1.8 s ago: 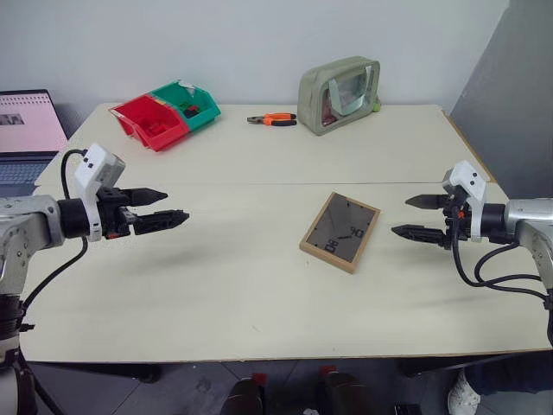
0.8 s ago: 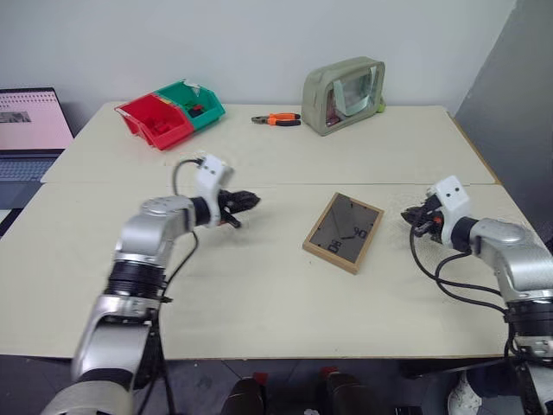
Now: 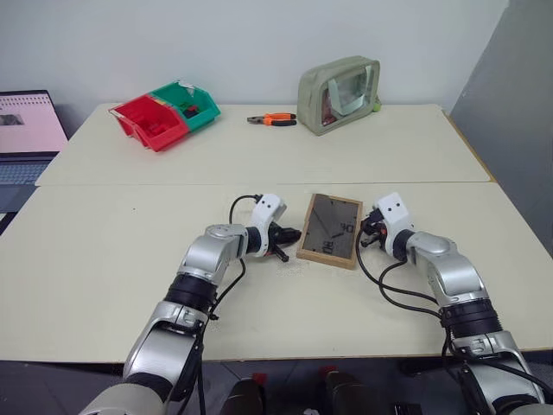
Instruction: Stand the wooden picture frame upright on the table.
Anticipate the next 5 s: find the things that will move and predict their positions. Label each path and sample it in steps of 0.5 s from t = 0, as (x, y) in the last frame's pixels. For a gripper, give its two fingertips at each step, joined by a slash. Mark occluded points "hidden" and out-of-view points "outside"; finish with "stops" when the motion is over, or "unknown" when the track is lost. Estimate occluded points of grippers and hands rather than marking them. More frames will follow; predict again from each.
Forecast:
wooden picture frame: (330, 231) (296, 246) (287, 253) (279, 259) (273, 261) (270, 261) (268, 261) (271, 265) (277, 271) (277, 270) (269, 249)
left gripper: (302, 234)/(298, 232) (280, 252)/(276, 247) (247, 263)/(243, 260) (241, 261)/(238, 258) (244, 255)/(242, 252) (242, 263)/(239, 261) (238, 278)/(235, 277) (252, 289)/(247, 289) (276, 293)/(270, 297) (283, 289)/(277, 293) (278, 269)/(273, 272)
right gripper: (360, 227)/(363, 223) (316, 235)/(319, 232) (314, 244)/(316, 242) (309, 255)/(311, 253) (307, 259)/(309, 257) (307, 256)/(309, 254) (306, 252)/(308, 250) (302, 251)/(304, 249) (299, 251)/(302, 248) (299, 250)/(302, 248) (308, 246)/(311, 243)

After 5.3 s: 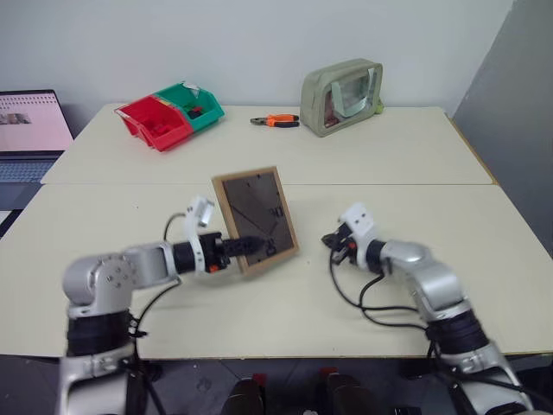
wooden picture frame: (256, 220) (252, 188) (257, 188) (263, 192) (270, 206) (278, 230) (280, 244) (287, 237) (295, 229) (268, 206) (246, 208)
left gripper: (265, 244)/(261, 243) (247, 217)/(242, 214) (252, 219)/(247, 215) (257, 223)/(252, 220) (266, 235)/(261, 233) (276, 256)/(271, 257) (277, 270)/(272, 272) (255, 247)/(249, 252) (231, 222)/(224, 230) (210, 246)/(180, 233) (211, 247)/(174, 229)
right gripper: (321, 239)/(325, 237) (283, 198)/(293, 171) (255, 207)/(267, 176) (254, 219)/(264, 187) (305, 223)/(311, 204) (327, 187)/(325, 220) (307, 186)/(304, 218) (309, 195)/(307, 220) (311, 203)/(312, 221) (281, 208)/(285, 218) (263, 238)/(270, 226)

